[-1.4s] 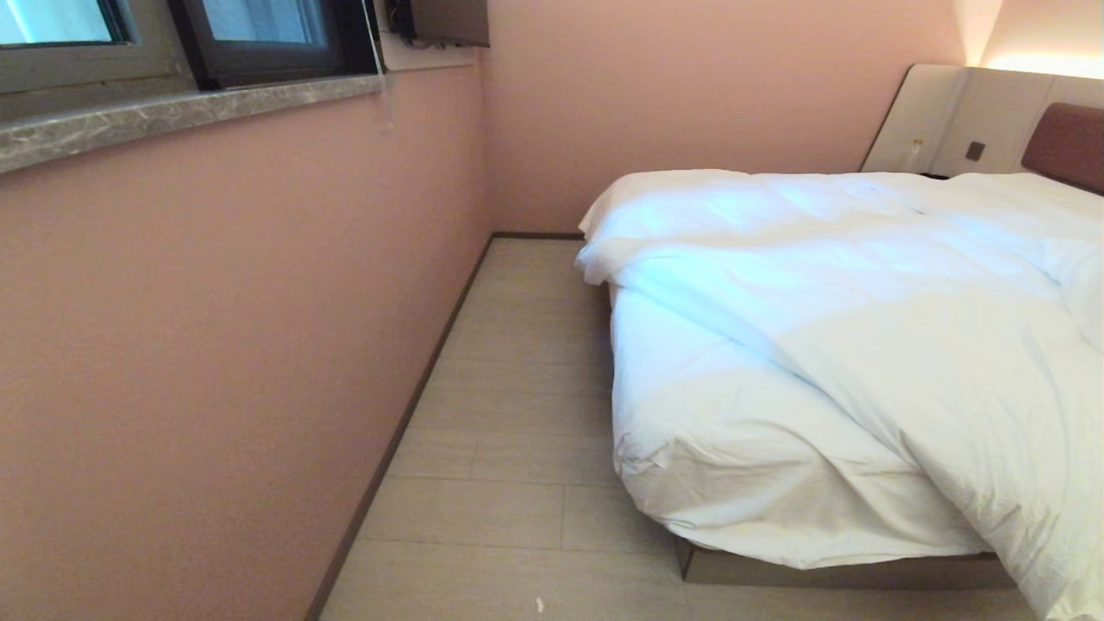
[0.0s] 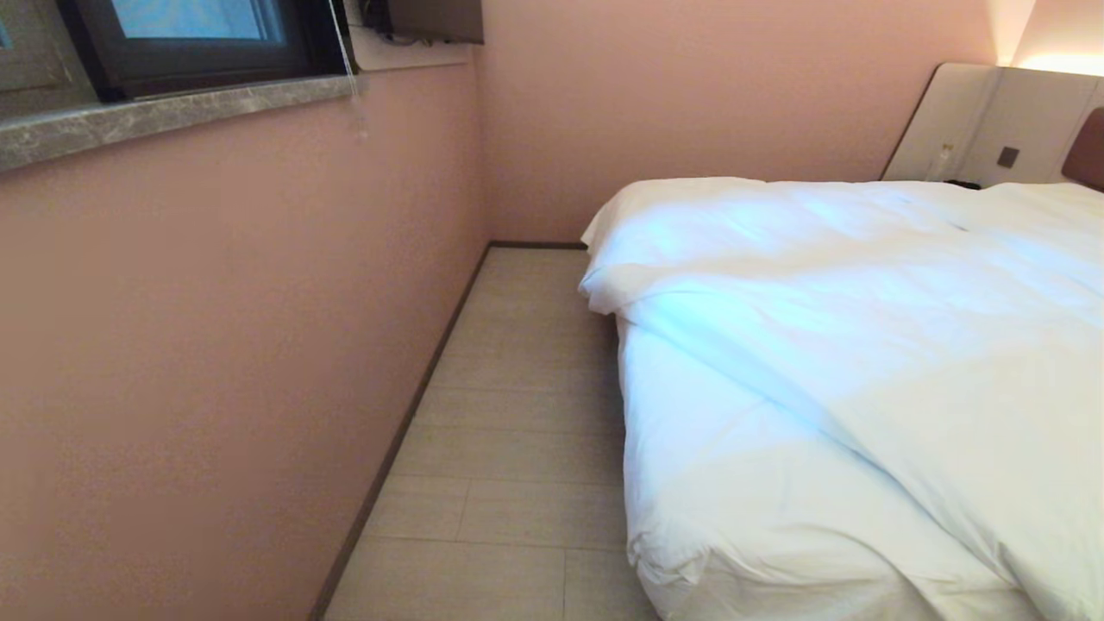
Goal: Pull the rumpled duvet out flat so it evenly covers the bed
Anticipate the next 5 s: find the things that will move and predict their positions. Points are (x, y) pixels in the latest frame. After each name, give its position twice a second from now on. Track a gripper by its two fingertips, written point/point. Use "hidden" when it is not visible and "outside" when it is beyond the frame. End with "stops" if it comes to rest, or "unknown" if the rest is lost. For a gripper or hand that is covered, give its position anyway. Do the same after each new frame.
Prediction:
white duvet: (897, 340) (887, 345) (877, 350) (860, 356) (837, 364) (829, 367) stops
robot's right gripper: outside outside outside outside outside outside outside outside outside (1089, 483)/(1089, 483) (1045, 314)/(1045, 315)

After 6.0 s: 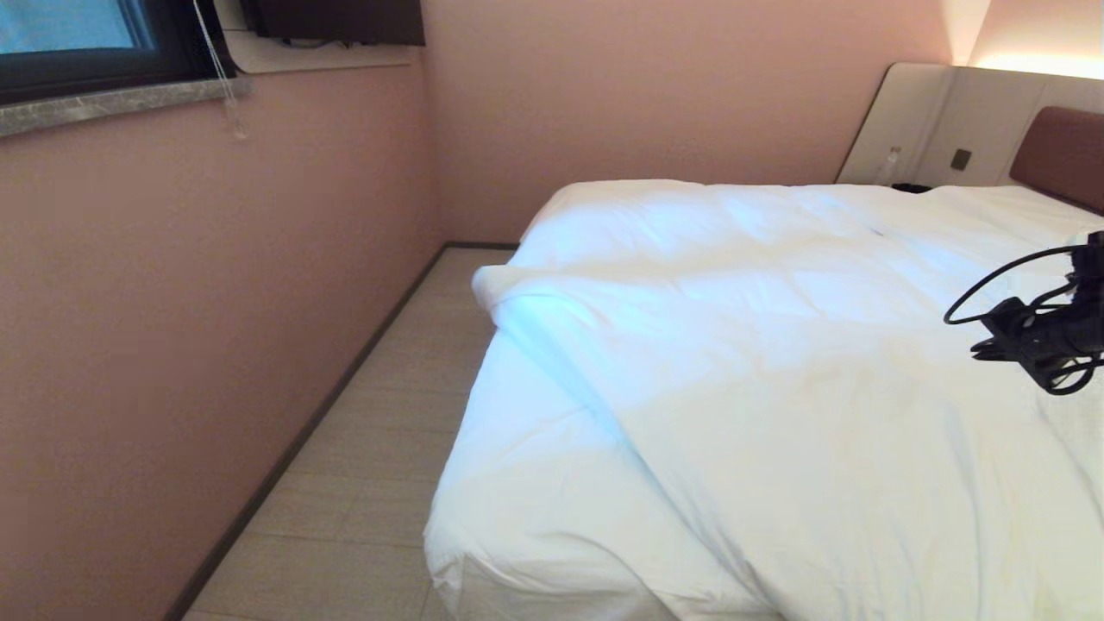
robot's right gripper: (970, 348)/(970, 348) (924, 375)/(924, 375) (900, 372)/(901, 373) (890, 370)/(890, 371) (882, 368)/(893, 378) (869, 357)/(906, 391) (869, 347)/(916, 389) (869, 346)/(922, 391) (860, 378)/(921, 417) (856, 403)/(921, 438) (856, 414)/(922, 447)

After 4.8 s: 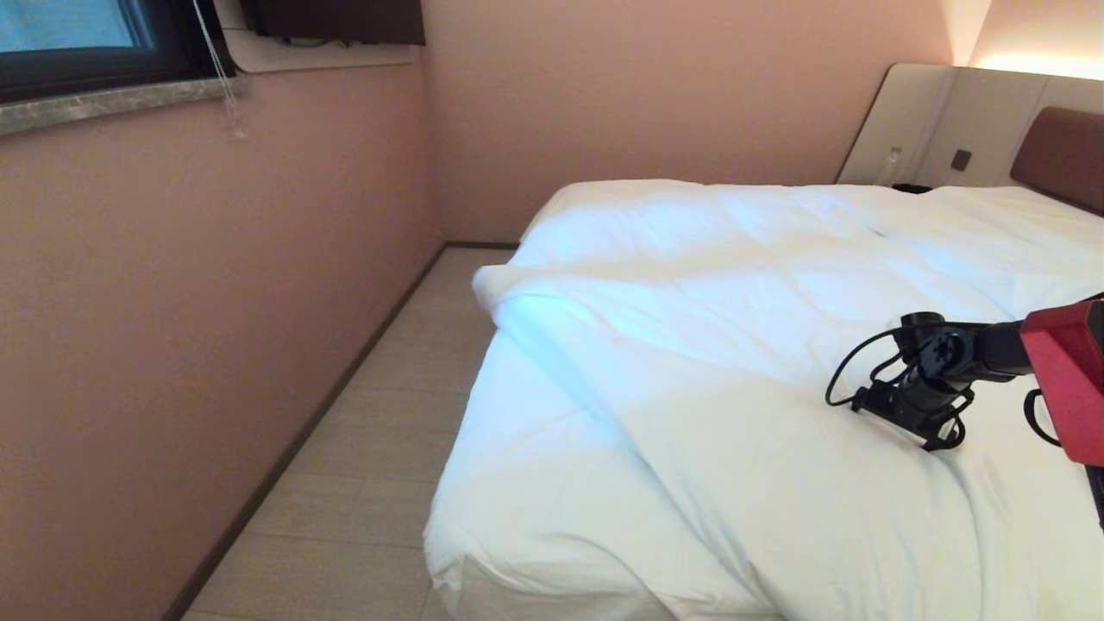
white duvet: (828, 367) (828, 367) (828, 367) (828, 367) (826, 367) (823, 368) (818, 371) (811, 375) (805, 380) (800, 385) (799, 388)
robot's right gripper: (857, 410)/(923, 443) (863, 422)/(915, 447) (885, 434)/(886, 434) (886, 425)/(886, 425) (855, 393)/(856, 393) (784, 382)/(784, 382) (723, 426)/(723, 426) (697, 465)/(697, 465) (672, 502)/(673, 502) (647, 510)/(681, 513) (662, 451)/(739, 464)

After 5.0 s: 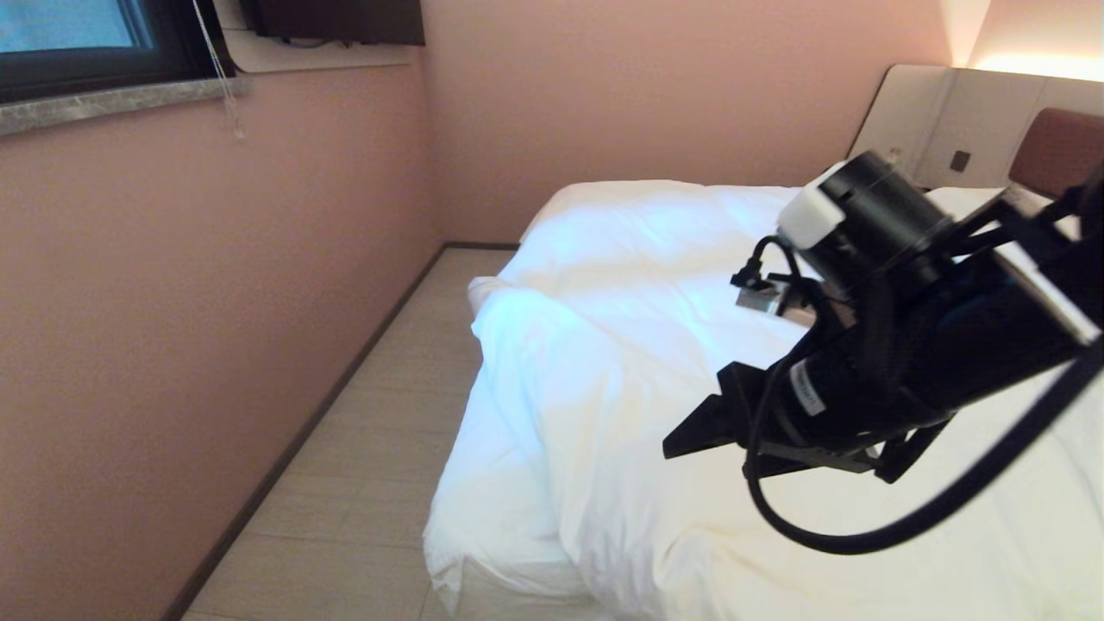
robot's right gripper: (662, 451)/(739, 464) (733, 375)/(820, 409) (734, 369)/(786, 393) (749, 373)/(750, 373) (760, 351)/(761, 351) (739, 369)/(739, 369) (721, 382)/(744, 392) (698, 396)/(748, 414) (729, 397)/(781, 414) (726, 425)/(764, 433) (714, 448)/(742, 441)

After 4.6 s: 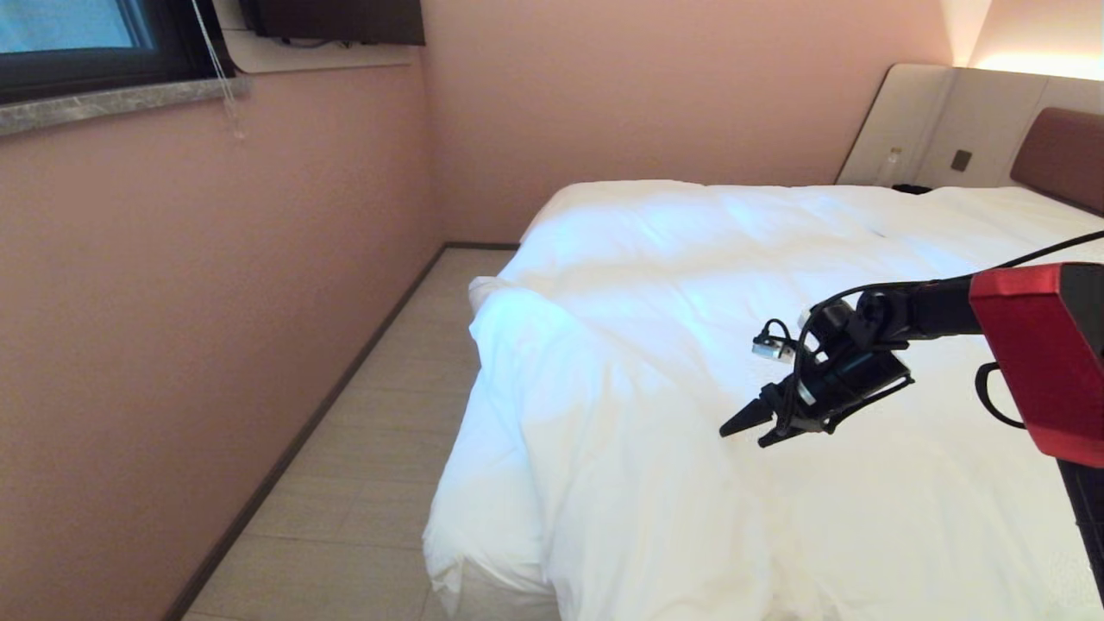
robot's right gripper: (723, 431)/(759, 437) (711, 451)/(738, 441) (692, 463)/(718, 449) (679, 473)/(704, 457) (679, 473)/(704, 456) (676, 476)/(699, 460) (692, 478)/(693, 477) (678, 483)/(678, 482) (623, 521)/(623, 521) (581, 568)/(582, 567) (552, 616)/(560, 600)

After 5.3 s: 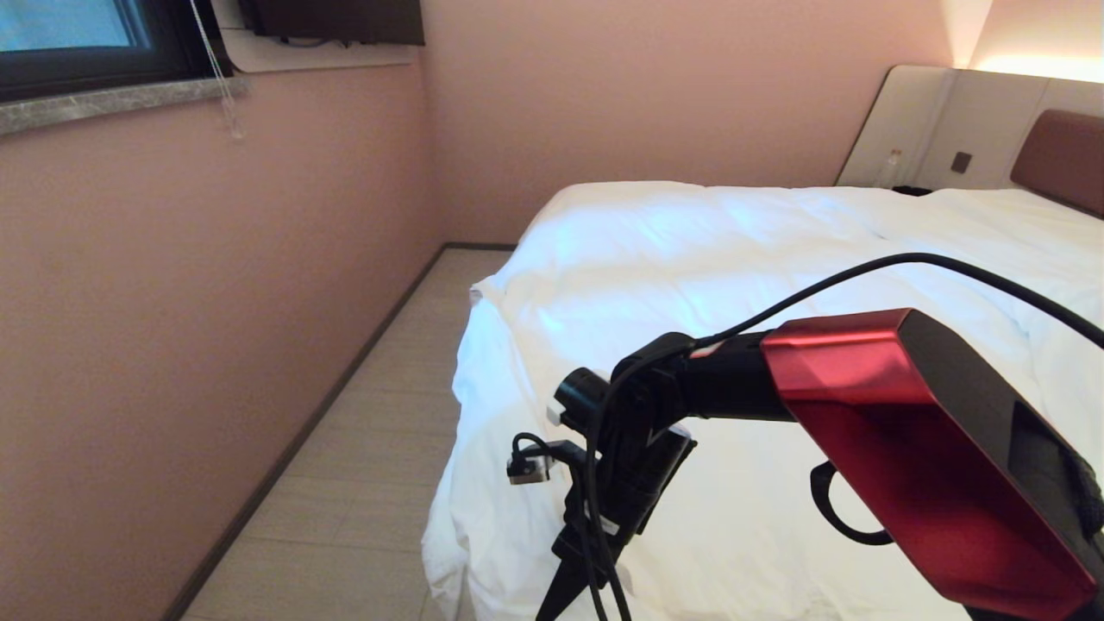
white duvet: (776, 397) (775, 398) (775, 398) (775, 398) (775, 398) (775, 398) (775, 398) (774, 399) (765, 403) (747, 411) (749, 414)
robot's right gripper: outside/(556, 589) (537, 599)/(575, 546) (622, 555)/(668, 506) (700, 472)/(746, 459) (711, 449)/(716, 449) (649, 484)/(649, 484) (627, 490)/(627, 490) (585, 522)/(585, 522) (525, 578)/(525, 578) outside outside

